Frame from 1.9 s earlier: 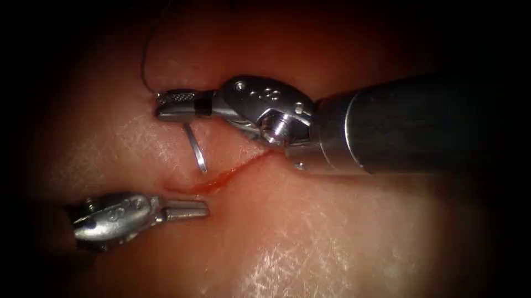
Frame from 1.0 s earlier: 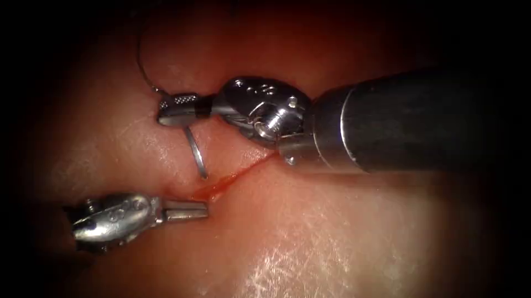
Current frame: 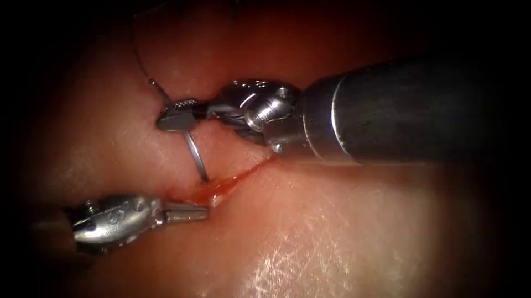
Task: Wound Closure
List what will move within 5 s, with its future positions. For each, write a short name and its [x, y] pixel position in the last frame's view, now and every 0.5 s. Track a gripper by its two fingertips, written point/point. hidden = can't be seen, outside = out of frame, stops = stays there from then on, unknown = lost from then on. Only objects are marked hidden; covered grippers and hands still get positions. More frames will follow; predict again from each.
curved suture needle: [188, 135] [194, 162] [193, 157] [200, 150] [204, 154] [206, 155] [206, 157] [194, 145] [186, 138] [183, 139] [180, 139]
suture thread: [136, 40] [129, 56] [135, 55] [160, 50] [170, 50] [179, 48] [185, 48] [170, 46] [183, 47] [217, 49] [251, 51]
left gripper: [207, 209]/[208, 216] [203, 204]/[206, 213] [203, 203]/[206, 211] [204, 198]/[207, 211] [211, 181]/[218, 217] [219, 185]/[223, 219] [227, 178]/[228, 213] [225, 175]/[227, 197] [219, 179]/[220, 198] [210, 187]/[210, 211] [201, 195]/[200, 224]
right gripper: [162, 112]/[157, 124] [168, 144]/[163, 155] [173, 138]/[168, 153] [197, 107]/[192, 139] [227, 83]/[221, 116] [234, 82]/[230, 117] [228, 85]/[224, 121] [226, 84]/[221, 119] [225, 85]/[220, 121] [223, 87]/[218, 126] [222, 89]/[216, 131]

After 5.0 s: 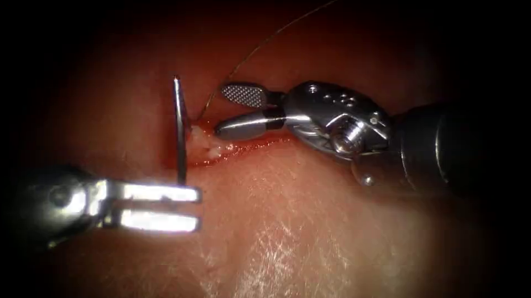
curved suture needle: [180, 139] [166, 12] [167, 79] [201, 128] [223, 159] [225, 162] [227, 164] [227, 163] [230, 158] [239, 153] [238, 140]
suture thread: [251, 51] [241, 65] [246, 60] [235, 75] [228, 85] [229, 85] [230, 85] [230, 85] [233, 83] [239, 78] [238, 72]
left gripper: [201, 195]/[200, 224] [180, 10]/[182, 32] [194, 118]/[200, 143] [231, 180]/[235, 202] [255, 218]/[258, 238] [258, 220]/[261, 240] [260, 222]/[262, 241] [260, 221]/[262, 240] [244, 212]/[246, 229] [204, 195]/[205, 207] [195, 177]/[195, 185]
right gripper: [222, 89]/[216, 131] [246, 91]/[239, 136] [261, 104]/[255, 127] [239, 118]/[231, 139] [223, 129]/[215, 148] [218, 136]/[210, 154] [213, 145]/[205, 161] [208, 151]/[204, 163] [210, 141]/[208, 151] [216, 118]/[218, 129] [215, 94]/[217, 107]

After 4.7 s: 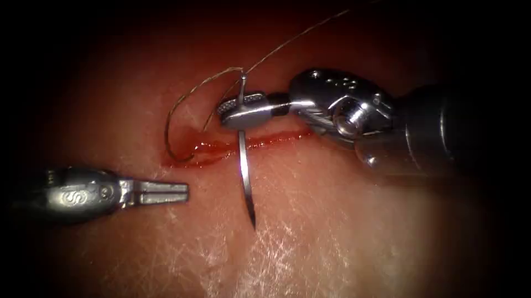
curved suture needle: [243, 151] [234, 132] [226, 114] [212, 105] [214, 109] [218, 103] [199, 108] [184, 116] [184, 122] [187, 116] [184, 129]
suture thread: [242, 76] [236, 69] [229, 61] [226, 63] [228, 63] [228, 62] [226, 64] [225, 65] [224, 66] [223, 68] [222, 72]
left gripper: [188, 188]/[188, 198] [200, 169]/[199, 177] [211, 150]/[209, 156] [210, 148]/[209, 154] [213, 149]/[212, 154] [210, 149]/[208, 154] [201, 149]/[200, 155] [193, 143]/[191, 151] [190, 141]/[189, 150] [191, 141]/[190, 149] [187, 140]/[186, 149]
right gripper: [218, 108]/[222, 120] [213, 85]/[214, 98] [208, 62]/[207, 76] [193, 54]/[193, 67] [185, 64]/[185, 79] [182, 58]/[182, 74] [162, 58]/[161, 74] [149, 68]/[147, 85] [150, 74]/[148, 92] [154, 68]/[153, 84] [152, 86]/[148, 103]

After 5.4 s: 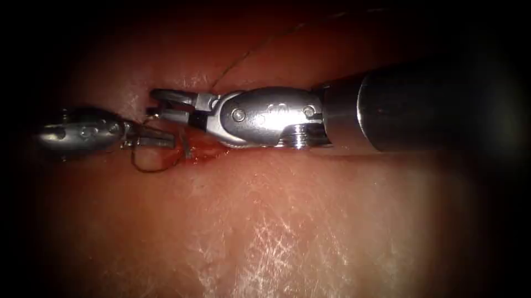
curved suture needle: [183, 137] [187, 127] [190, 126] [183, 128] [183, 129] [182, 133] [181, 137] [177, 142] [173, 143] [170, 146] [170, 148]
suture thread: [226, 73] [242, 82] [246, 81] [245, 84] [247, 84] [249, 84] [251, 86] [253, 87] [255, 89] [253, 92] [254, 97]
left gripper: [175, 137]/[174, 146] [167, 188]/[166, 197] [186, 201]/[184, 211] [200, 208]/[199, 218] [206, 213]/[205, 222] [200, 211]/[199, 221] [178, 213]/[177, 221] [167, 214]/[166, 223] stops
right gripper: [151, 94]/[147, 112] [158, 84]/[154, 102] [162, 85]/[158, 102] [157, 88]/[153, 104] [157, 87]/[154, 102] [156, 89]/[153, 104] [154, 94]/[151, 108] [150, 101]/[148, 118] [144, 106]/[142, 122] [143, 115]/[140, 129] [144, 120]/[141, 134]

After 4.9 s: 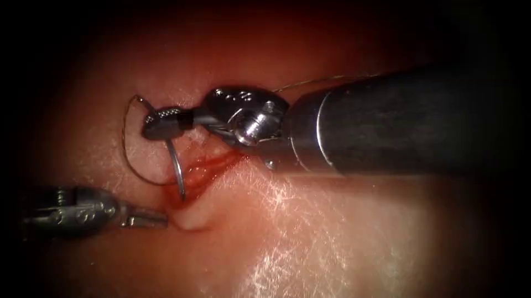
curved suture needle: [171, 147] [167, 152] [170, 149] [174, 146] [176, 147] [177, 150] [177, 156] [176, 163] [175, 166] [180, 155] [182, 154]
suture thread: [255, 99] [251, 93] [200, 111] [149, 129] [127, 140] [125, 146] [158, 130] [200, 109] [235, 92] stops
left gripper: [168, 218]/[168, 225] [167, 219]/[166, 228] [163, 219]/[162, 228] [159, 218]/[158, 228] [155, 217]/[155, 228] [152, 216]/[151, 228] [154, 216]/[153, 227] [157, 215]/[156, 225] [160, 216]/[159, 226] [162, 200]/[163, 225] [190, 192]/[193, 232]
right gripper: [145, 119]/[143, 133] [141, 125]/[136, 139] [147, 130]/[143, 141] [153, 135]/[149, 144] [157, 141]/[153, 149] [159, 148]/[156, 155] [159, 141]/[152, 153] [158, 131]/[147, 149] [165, 121]/[153, 146] [202, 113]/[199, 149] [234, 124]/[235, 175]

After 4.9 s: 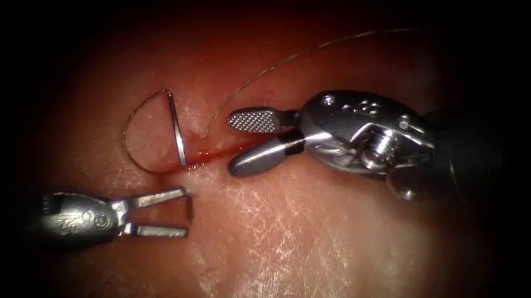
curved suture needle: [182, 154] [182, 154] [182, 198] [182, 242] [169, 263] [156, 243] [143, 180] [127, 101] [115, 42] [118, 84] [119, 174]
suture thread: [236, 92] [237, 91] [251, 83] [264, 76] [268, 77] [254, 82] [237, 90] [223, 100] [213, 107] [213, 108] [209, 118]
left gripper: [185, 192]/[187, 233] [212, 190]/[215, 232] [212, 232]/[213, 259] [212, 274]/[211, 286] [153, 292]/[151, 297] [155, 290]/[151, 297] [173, 233]/[168, 249] [156, 139]/[152, 168] [142, 70]/[138, 109] [140, 117]/[138, 155] [141, 212]/[140, 244]
right gripper: [228, 119]/[229, 170] [257, 144]/[261, 196] [261, 163]/[264, 216] [264, 181]/[267, 236] [232, 176]/[232, 202] [215, 171]/[214, 177] [210, 169]/[207, 187] [197, 163]/[190, 200] [187, 161]/[178, 206] [199, 192]/[195, 205] [239, 270]/[236, 286]

